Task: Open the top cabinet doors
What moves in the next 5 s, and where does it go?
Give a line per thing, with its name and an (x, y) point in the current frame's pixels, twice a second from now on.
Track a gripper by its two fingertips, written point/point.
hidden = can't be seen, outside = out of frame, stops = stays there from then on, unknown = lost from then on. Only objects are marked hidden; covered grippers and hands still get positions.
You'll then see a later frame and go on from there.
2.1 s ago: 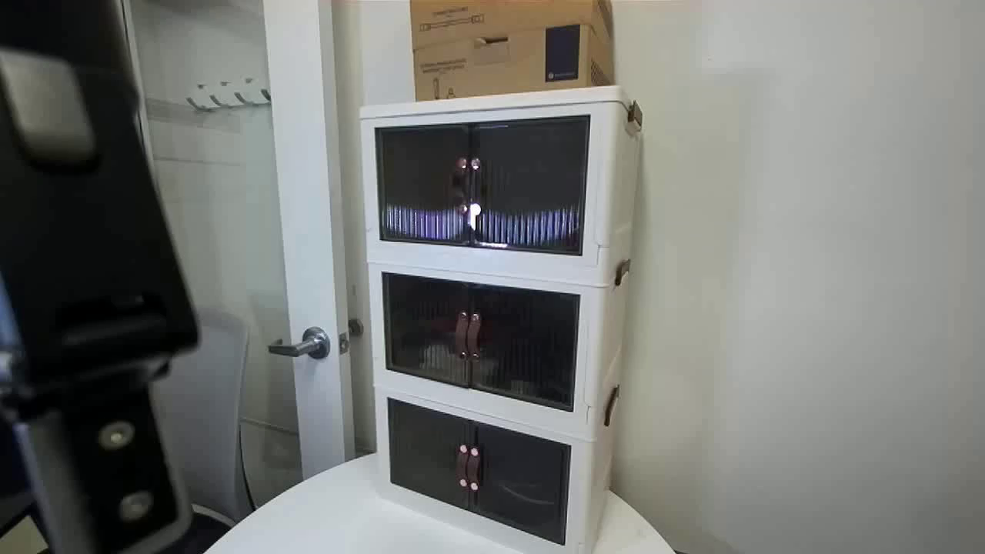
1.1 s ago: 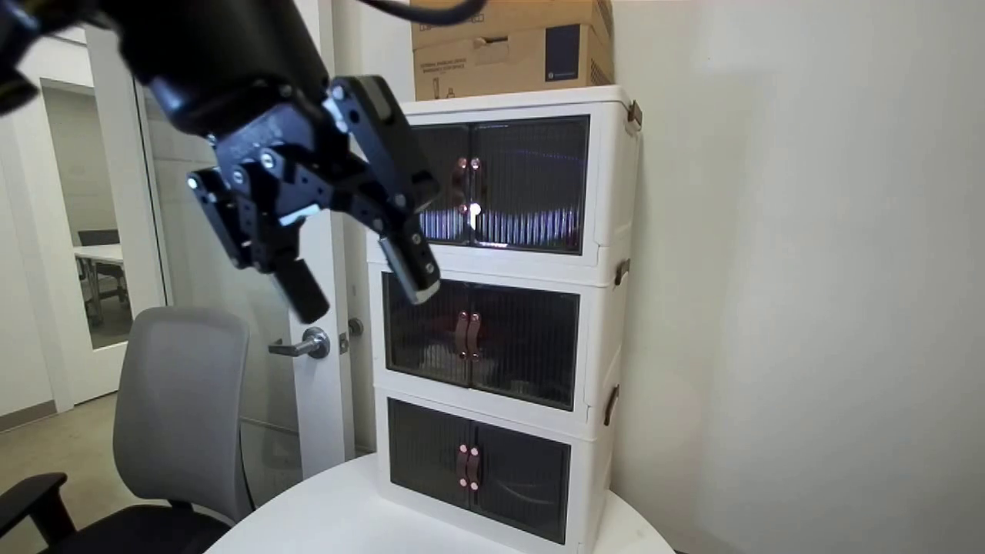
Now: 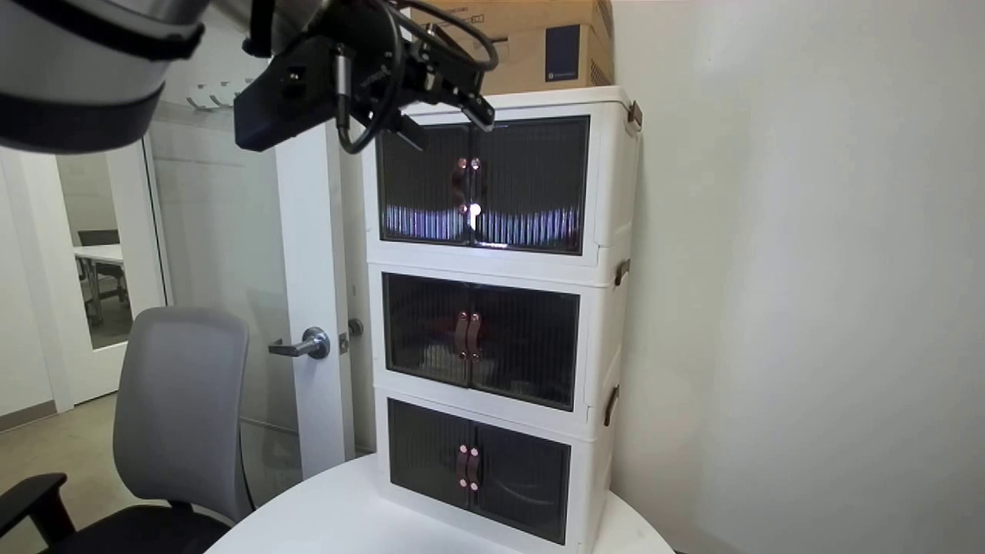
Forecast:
gripper: (490, 127)/(430, 145) (479, 115)/(424, 126) (459, 148)/(407, 153) (456, 159)/(405, 162) (463, 140)/(410, 144) (455, 132)/(402, 133) (453, 154)/(400, 155) (451, 177)/(400, 179) (483, 194)/(436, 200) (471, 187)/(427, 194) (468, 185)/(446, 189)

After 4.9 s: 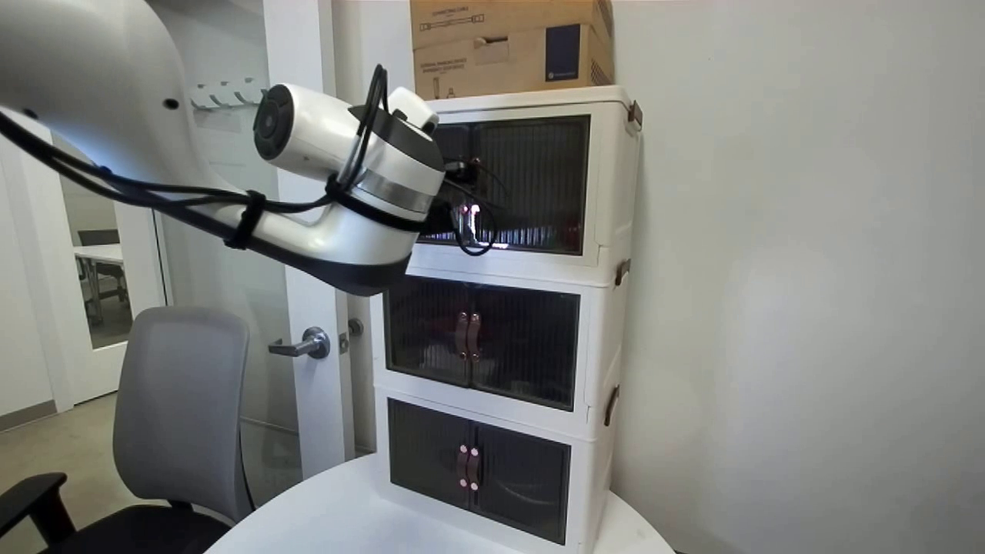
dark ribbed cabinet door: (423, 183) (423, 183) (423, 183) (423, 183) (423, 183) (422, 183) (421, 183) (418, 183) (410, 183) (396, 183) (375, 182)
dark ribbed cabinet door: (528, 185) (528, 185) (528, 185) (528, 185) (528, 185) (528, 185) (528, 185) (527, 185) (521, 185) (509, 185) (494, 183)
gripper: (469, 185)/(440, 190) (458, 187)/(455, 188) (459, 187)/(456, 188) (459, 187)/(455, 188) (457, 187)/(453, 187) (455, 186)/(452, 186) (451, 186)/(448, 186) (445, 185)/(441, 185) (437, 185)/(433, 185) (415, 185)/(411, 184) (381, 184)/(375, 184)

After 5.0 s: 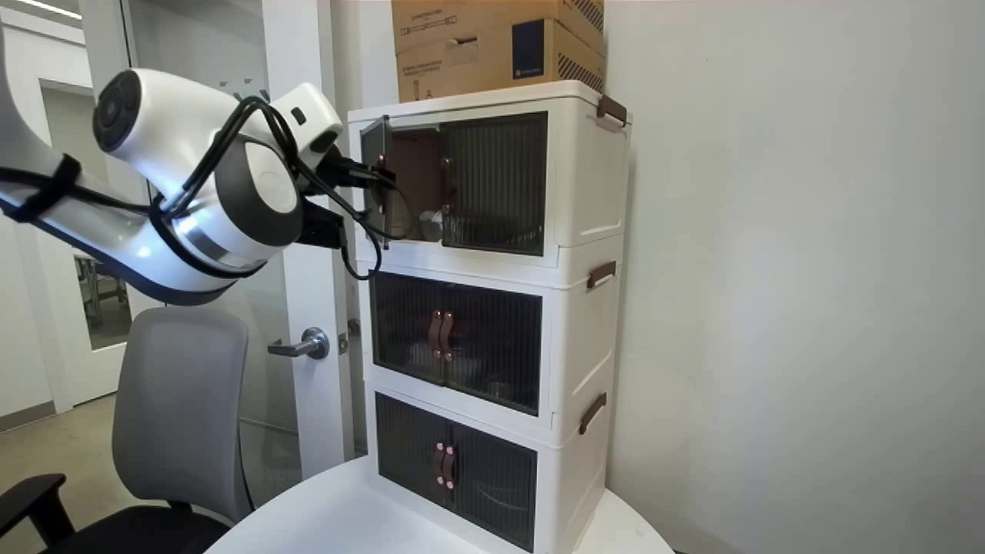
dark ribbed cabinet door: (375, 182) (358, 182) (347, 182) (324, 180) stops
gripper: (381, 184)/(375, 184) (349, 199)/(316, 196) (333, 202)/(287, 198) (281, 202)/(228, 197) (254, 202)/(196, 194) (259, 255)/(201, 233) (257, 287)/(209, 247) (304, 275)/(266, 232) (347, 241)/(304, 213) (421, 229)/(374, 221) (471, 192)/(427, 202)

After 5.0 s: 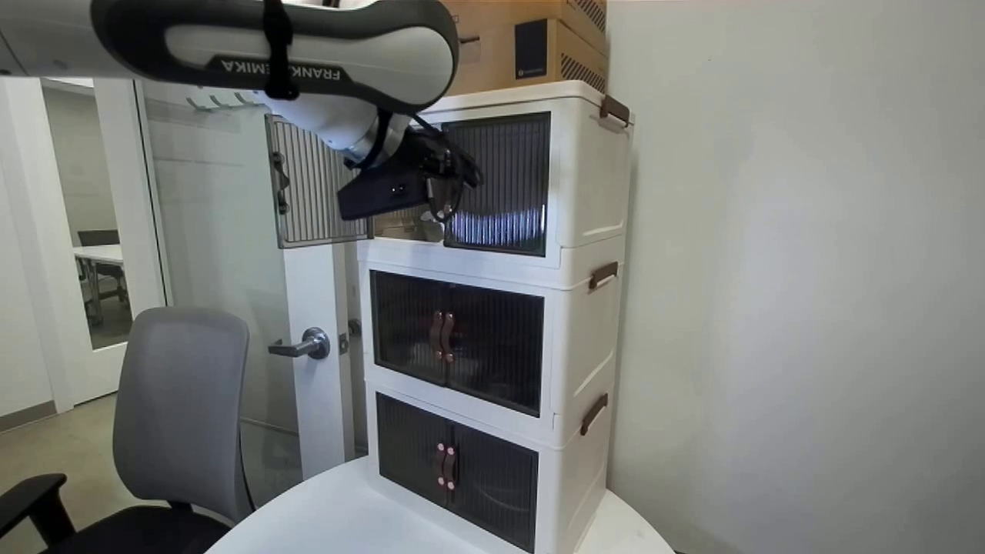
dark ribbed cabinet door: (497, 183) (497, 183) (497, 183) (497, 183) (496, 183) (496, 183) (490, 183) (485, 181) (494, 180) (526, 181) (531, 179)
gripper: (471, 192)/(427, 202) (489, 164)/(448, 180) (483, 183)/(443, 195) (469, 197)/(450, 200) (454, 196)/(452, 196) (451, 192)/(448, 192) (440, 188)/(437, 188) (428, 188)/(424, 188) (476, 159)/(456, 162) (592, 73)/(540, 103) (576, 37)/(528, 67)

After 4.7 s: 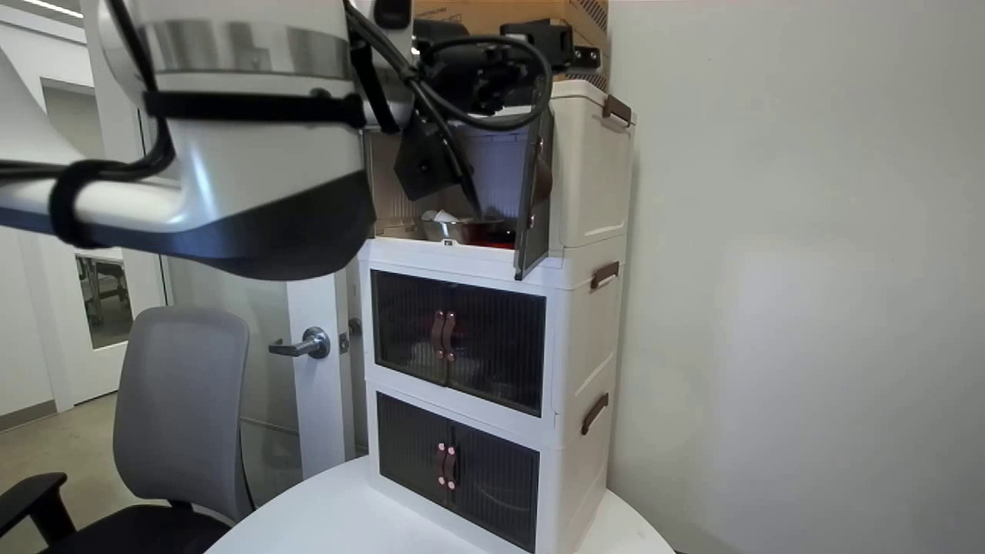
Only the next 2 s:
gripper: (595, 72)/(545, 103) outside/(498, 12) (492, 19)/(444, 23) (441, 108)/(398, 86) (434, 115)/(391, 91)

